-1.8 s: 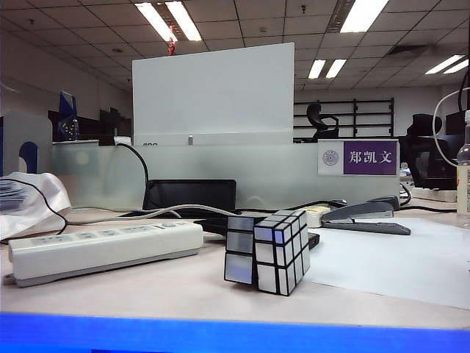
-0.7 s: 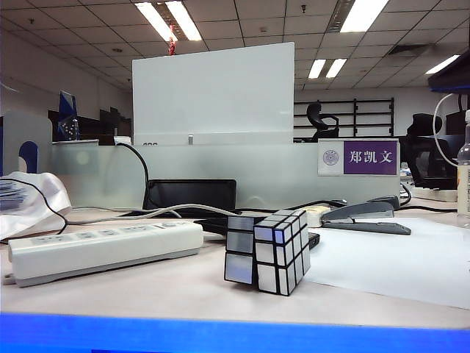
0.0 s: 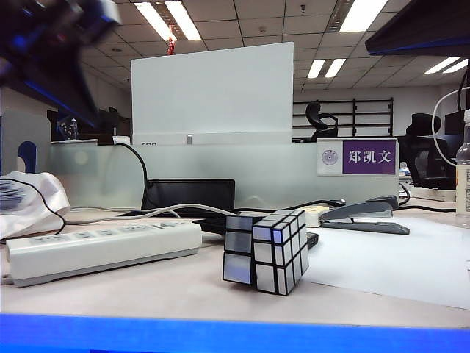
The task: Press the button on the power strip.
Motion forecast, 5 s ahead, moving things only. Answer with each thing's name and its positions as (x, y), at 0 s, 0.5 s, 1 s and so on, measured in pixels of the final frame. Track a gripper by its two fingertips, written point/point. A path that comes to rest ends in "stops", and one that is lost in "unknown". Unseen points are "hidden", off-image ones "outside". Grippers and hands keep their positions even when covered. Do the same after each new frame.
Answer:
robot's left gripper: (96, 123)/(97, 122) (146, 143)/(147, 142) (149, 190)/(149, 190) (160, 211)/(161, 211) (175, 195)/(176, 195) (165, 200)/(166, 200) (164, 211)/(165, 211) (168, 217)/(168, 217) (166, 223)/(167, 223) (168, 230)/(169, 230) (170, 232)/(171, 232)

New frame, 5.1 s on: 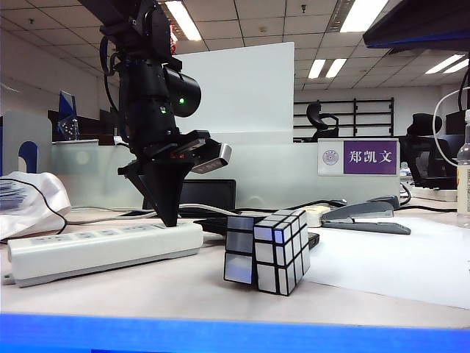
robot's left gripper: (171, 234)/(171, 234) (167, 240)/(168, 240) (167, 237)/(168, 237) (173, 196)/(174, 196) (200, 123)/(201, 123) (189, 5)/(190, 4) outside outside outside outside outside
robot's right gripper: (364, 41)/(364, 41) (364, 40)/(364, 40) (363, 37)/(363, 37) (363, 35)/(363, 35) (362, 30)/(362, 30) (361, 6)/(361, 6) outside outside outside (450, 6)/(450, 6) outside

